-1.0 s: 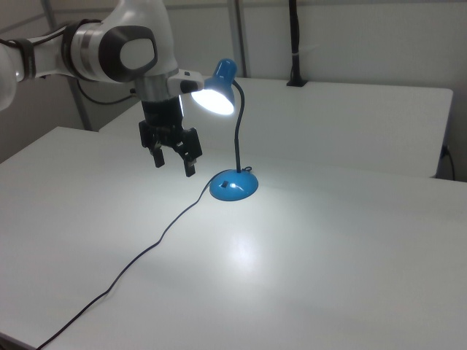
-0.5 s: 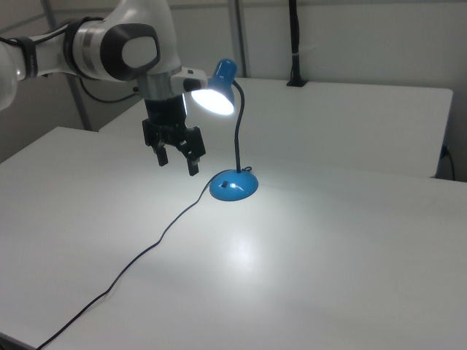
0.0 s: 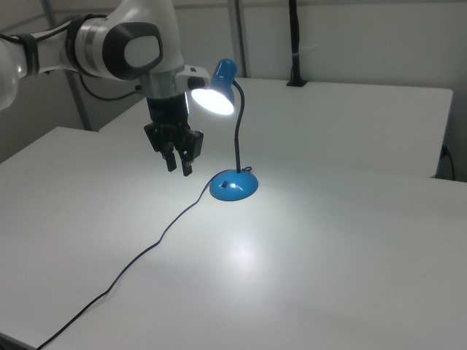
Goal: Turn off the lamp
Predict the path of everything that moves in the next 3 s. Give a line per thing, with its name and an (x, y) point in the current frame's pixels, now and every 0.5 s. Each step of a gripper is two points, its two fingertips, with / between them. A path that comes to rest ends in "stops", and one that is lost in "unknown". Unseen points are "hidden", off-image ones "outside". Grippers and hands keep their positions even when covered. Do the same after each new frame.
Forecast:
gripper: (188, 174)/(174, 170) (190, 168)/(190, 168) (212, 172)/(212, 172) (226, 182)/(225, 182) (229, 184)/(228, 184) (222, 188)/(222, 188) (220, 181)/(220, 181)

